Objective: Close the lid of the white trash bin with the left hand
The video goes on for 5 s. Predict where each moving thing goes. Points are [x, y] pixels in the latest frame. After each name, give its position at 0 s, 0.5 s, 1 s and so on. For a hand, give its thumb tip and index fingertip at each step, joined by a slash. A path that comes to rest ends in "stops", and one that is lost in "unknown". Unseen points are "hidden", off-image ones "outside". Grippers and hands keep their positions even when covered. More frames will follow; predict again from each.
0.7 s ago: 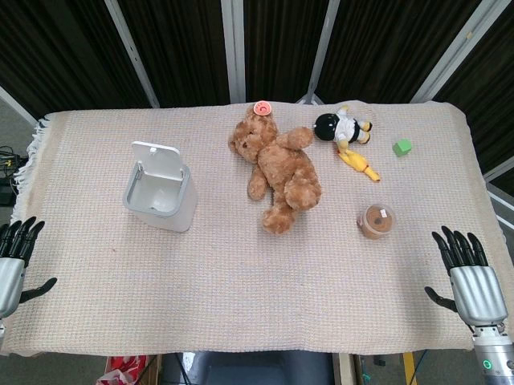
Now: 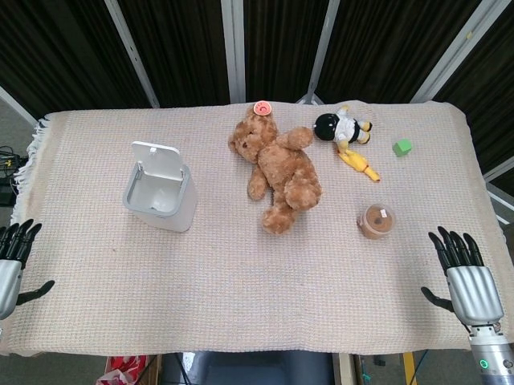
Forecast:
white trash bin lid: [158, 161] [158, 161] [158, 161] [158, 161] [158, 161] [158, 162] [158, 164] [157, 174] [158, 184] stops
left robot hand: [53, 282]/[41, 225] [46, 260]/[37, 210] [49, 226]/[48, 183] [77, 183]/[89, 147] [120, 162]/[135, 136] [146, 159]/[160, 140] [146, 164]/[158, 152] [133, 178]/[145, 170] [138, 192]/[150, 185] [144, 196]/[155, 189] [145, 197]/[157, 190]
right robot hand: [422, 288]/[429, 233] [420, 288]/[427, 233] [417, 288]/[426, 233] [416, 288]/[426, 232] [414, 288]/[425, 232] [412, 289]/[423, 233] [412, 291]/[423, 235] stops

